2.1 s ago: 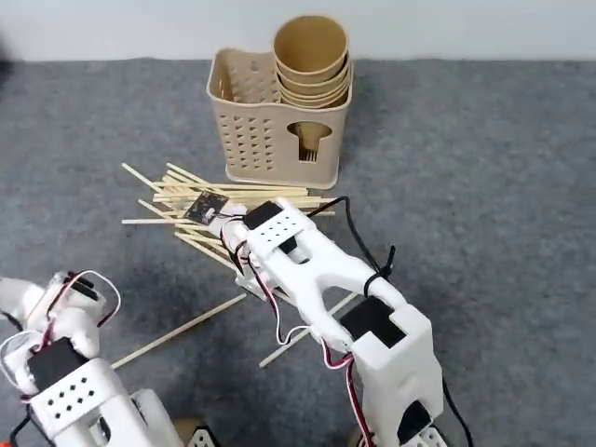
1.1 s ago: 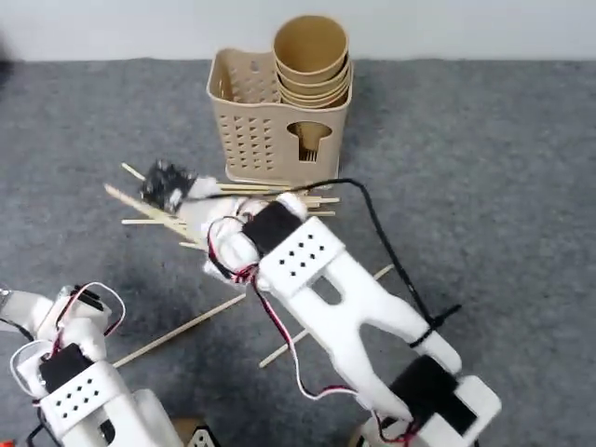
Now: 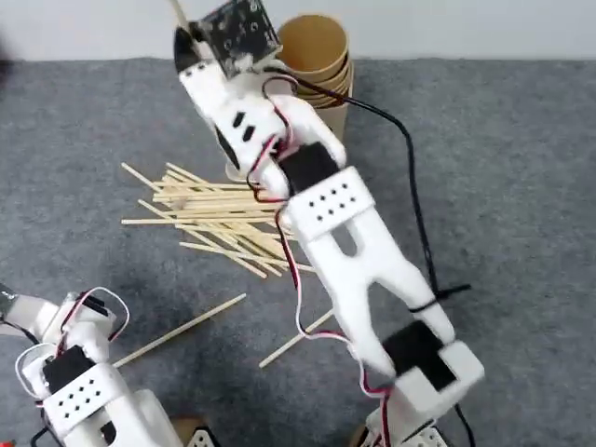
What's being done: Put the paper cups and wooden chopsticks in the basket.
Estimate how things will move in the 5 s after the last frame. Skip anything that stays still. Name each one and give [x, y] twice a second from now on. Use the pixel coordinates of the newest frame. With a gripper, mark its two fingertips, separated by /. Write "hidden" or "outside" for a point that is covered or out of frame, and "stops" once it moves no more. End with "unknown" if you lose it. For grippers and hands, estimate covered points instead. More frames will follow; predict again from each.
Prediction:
wooden chopstick: [198, 51] [207, 55] [219, 62] [232, 78] [245, 96] [256, 110] stops
left gripper: [82, 343]/[101, 332] [82, 343]/[101, 332] [82, 343]/[101, 332] [82, 343]/[101, 332] [82, 343]/[101, 332] [82, 343]/[101, 332] [86, 347]/[104, 336] [93, 354]/[108, 343] stops
right gripper: [181, 27]/[193, 22] [196, 25]/[207, 23] [209, 37]/[219, 36] [209, 90]/[224, 84] [208, 153]/[229, 142] [213, 210]/[239, 196] [235, 237]/[259, 222] [238, 249]/[262, 234] [240, 270]/[262, 250] [242, 290]/[262, 264] [246, 288]/[265, 269]

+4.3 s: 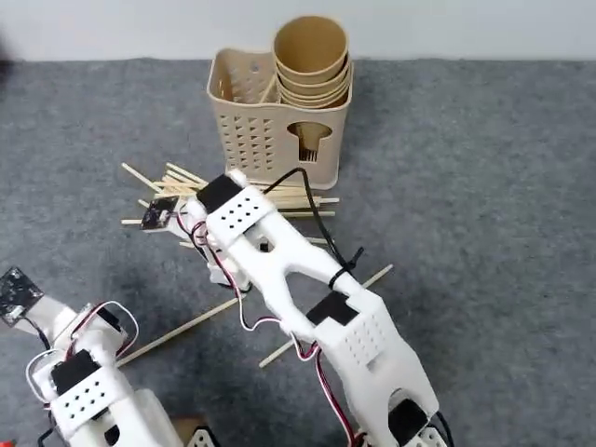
wooden chopstick: [259, 259] [259, 264] [259, 269] [260, 274] [257, 275] [257, 282] [254, 286] [252, 289] [250, 291] [246, 291] [242, 291]
wooden chopstick: [179, 205] [178, 211] [178, 217] [177, 223] [176, 227] [169, 236] [166, 245] [165, 245] [163, 247] [159, 251] [155, 255]
wooden chopstick: [199, 221] [199, 225] [199, 229] [198, 233] [193, 231] [191, 234] [190, 239] [191, 240] [189, 242] [185, 242] [181, 243]
wooden chopstick: [202, 238] [202, 240] [201, 242] [201, 244] [197, 248] [195, 249] [193, 246] stops
wooden chopstick: [219, 236] [218, 239] [217, 243] [216, 247] [214, 251] stops
right gripper: [240, 291]/[261, 263] [245, 288]/[264, 267] [249, 286]/[267, 271] [253, 284]/[270, 276] [253, 286]/[269, 280] [254, 293]/[268, 285] [254, 299]/[267, 290] [250, 302]/[262, 291] [248, 304]/[259, 293] stops

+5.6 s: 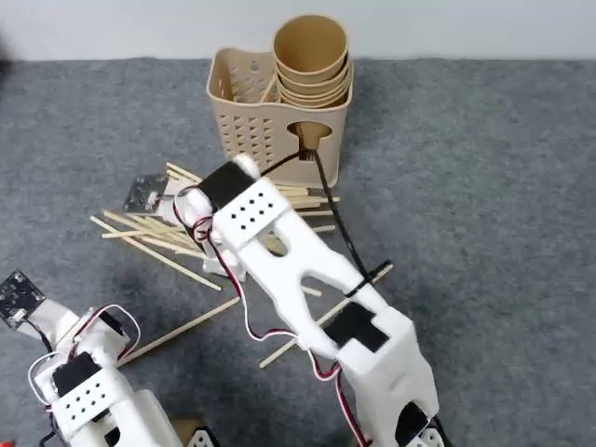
wooden chopstick: [244, 266] hidden hidden hidden [226, 57] [223, 61] [223, 65] hidden [266, 101] stops
left gripper: [97, 358]/[112, 346] [97, 358]/[112, 346] [97, 358]/[112, 346] [97, 358]/[112, 346] [97, 358]/[112, 346] [97, 358]/[112, 346] [97, 358]/[112, 346] [97, 358]/[112, 346] [93, 343]/[112, 326] [105, 317]/[126, 299] [85, 293]/[91, 268]
right gripper: [233, 269]/[241, 263] [215, 177]/[226, 172] [197, 85]/[210, 82] [187, 12]/[201, 10] [205, 18]/[216, 16] [209, 38]/[220, 36] [212, 53]/[228, 49] [217, 68]/[253, 54] [161, 77]/[197, 63] [188, 160]/[218, 142] [199, 187]/[227, 168]

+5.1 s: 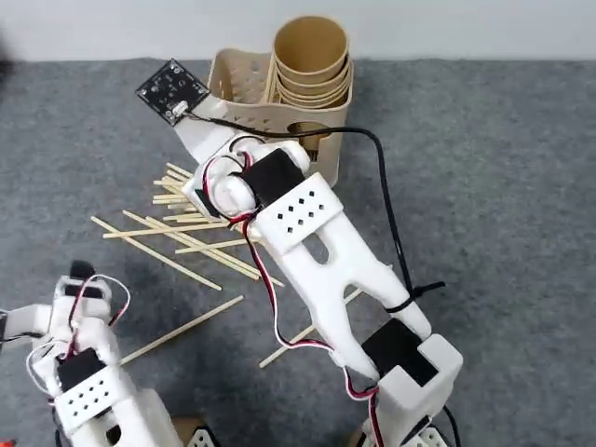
wooden chopstick: [156, 253] [156, 253] [156, 253] [156, 253] [156, 253] [156, 253] [145, 270] [145, 270] [145, 270] [145, 271] [133, 266]
wooden chopstick: [254, 239] [254, 239] [254, 239] [254, 239] [255, 239] [261, 250] [262, 262] [266, 271] stops
left gripper: [79, 289]/[82, 262] [116, 289]/[135, 265] [124, 281]/[148, 259] [126, 272]/[151, 251] [140, 270]/[166, 244] [155, 279]/[181, 251] [152, 283]/[167, 285] [156, 279]/[177, 263] [133, 281]/[157, 263] [139, 295]/[164, 279] [136, 278]/[146, 274]
right gripper: [200, 189]/[228, 170] [200, 189]/[228, 170] [204, 199]/[231, 180] [209, 210]/[235, 192] stops

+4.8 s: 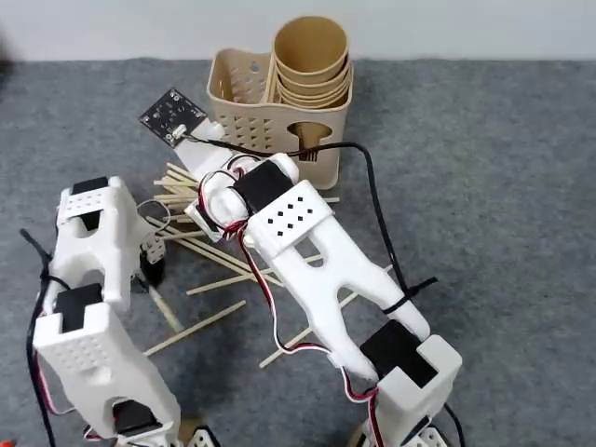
wooden chopstick: [141, 277] [118, 243] [109, 167] [134, 65] [196, 46] [235, 47] [234, 58] hidden [249, 119] stops
wooden chopstick: [182, 235] [161, 217] [178, 254] [182, 260] stops
left gripper: [144, 291]/[154, 286] [121, 254]/[131, 250] [103, 164]/[114, 159] [122, 48]/[136, 40] [189, 24]/[200, 18] [229, 31]/[239, 28] [230, 52]/[246, 51] [209, 34]/[248, 35] [127, 4]/[177, 4] [36, 93]/[72, 74] [81, 193]/[112, 175]
right gripper: [205, 212]/[231, 194] [205, 212]/[231, 194] [205, 207]/[231, 189] [237, 181]/[266, 162] [330, 141]/[363, 126] [363, 129]/[398, 117] [361, 134]/[395, 124] [355, 152]/[387, 142] [347, 163]/[379, 152] [343, 170]/[375, 159] [337, 203]/[368, 192]

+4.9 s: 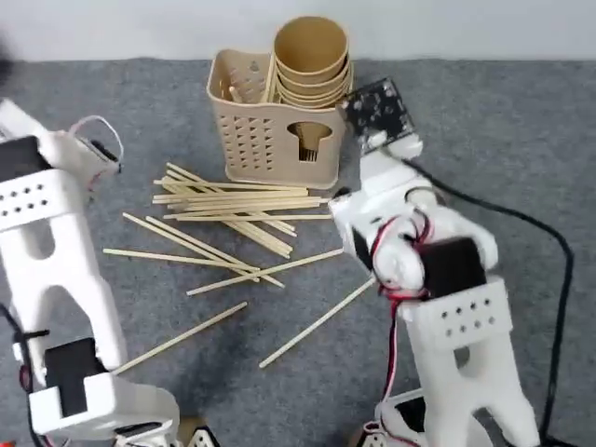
wooden chopstick: [256, 110] [256, 110] [256, 110] [256, 110] [256, 110] [256, 110] [256, 110] [256, 110] [256, 110] [256, 113] [256, 123]
wooden chopstick: [266, 101] [266, 101] [266, 101] [266, 101] [266, 101] [266, 101] [266, 101] [266, 101] [266, 101] [266, 104] [266, 115]
wooden chopstick: [249, 119] [249, 119] [249, 119] [249, 119] [249, 119] [249, 119] [249, 119] [249, 119] [249, 119] [249, 122] [249, 133]
wooden chopstick: [182, 260] [182, 260] [182, 260] [182, 258] [174, 248] [138, 201] [124, 117] [161, 17] [223, 23] [232, 44] [242, 67]
wooden chopstick: [266, 271] [266, 271] [266, 271] [268, 270] [269, 280] [271, 323] [273, 349] stops
left gripper: [74, 177]/[108, 160] [98, 237]/[123, 216] [130, 265]/[154, 237] [149, 268]/[155, 250] [145, 252]/[151, 242] [124, 203]/[132, 194] [105, 107]/[115, 103] [134, 0]/[143, 0] [208, 1]/[218, 0] [224, 7]/[233, 4] [231, 16]/[244, 13]
right gripper: [341, 188]/[372, 177] [327, 244]/[357, 232] [311, 269]/[339, 254] [304, 273]/[331, 257] [304, 273]/[331, 257] [304, 273]/[331, 257] [304, 272]/[331, 256] [303, 269]/[330, 254] [299, 263]/[327, 248] stops

